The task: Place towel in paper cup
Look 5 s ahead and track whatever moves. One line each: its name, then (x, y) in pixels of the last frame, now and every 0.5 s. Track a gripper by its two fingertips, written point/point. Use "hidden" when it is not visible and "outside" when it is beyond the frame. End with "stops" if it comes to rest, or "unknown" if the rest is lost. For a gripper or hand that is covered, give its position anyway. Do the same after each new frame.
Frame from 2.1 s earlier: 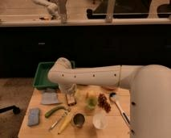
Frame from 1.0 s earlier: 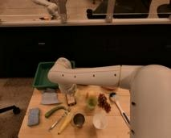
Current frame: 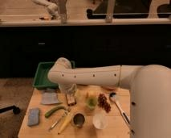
robot's right gripper: (81, 101)/(63, 96) (81, 101)/(63, 96) (81, 101)/(63, 96) (81, 101)/(63, 96) (71, 100)/(52, 100) (62, 100)/(43, 104) (57, 100)/(38, 105) (57, 98)/(39, 104) (59, 97)/(41, 103) (60, 99)/(44, 104) (57, 100)/(47, 104)

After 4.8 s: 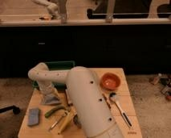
grey towel: (50, 98) (51, 98) (54, 96) (57, 93) (56, 91) (57, 88) (61, 85) (66, 84) (71, 83) (76, 84) (79, 85)
robot's right gripper: (59, 100)/(46, 104) (53, 101)/(50, 103) (54, 101)/(53, 101) (55, 98)/(54, 99) (55, 96)/(54, 97) (55, 94)/(54, 94) (59, 90)/(58, 90) (64, 88)/(63, 88) (69, 88)/(68, 88) (73, 88)/(72, 88) (75, 89)/(74, 89)

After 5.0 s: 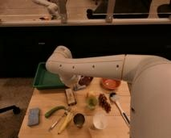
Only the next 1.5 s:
grey towel: (79, 85) (79, 85) (82, 85) (87, 90)
robot's right gripper: (75, 89)/(74, 89) (75, 89)/(74, 89) (79, 88)/(77, 88) (85, 92)/(83, 92)

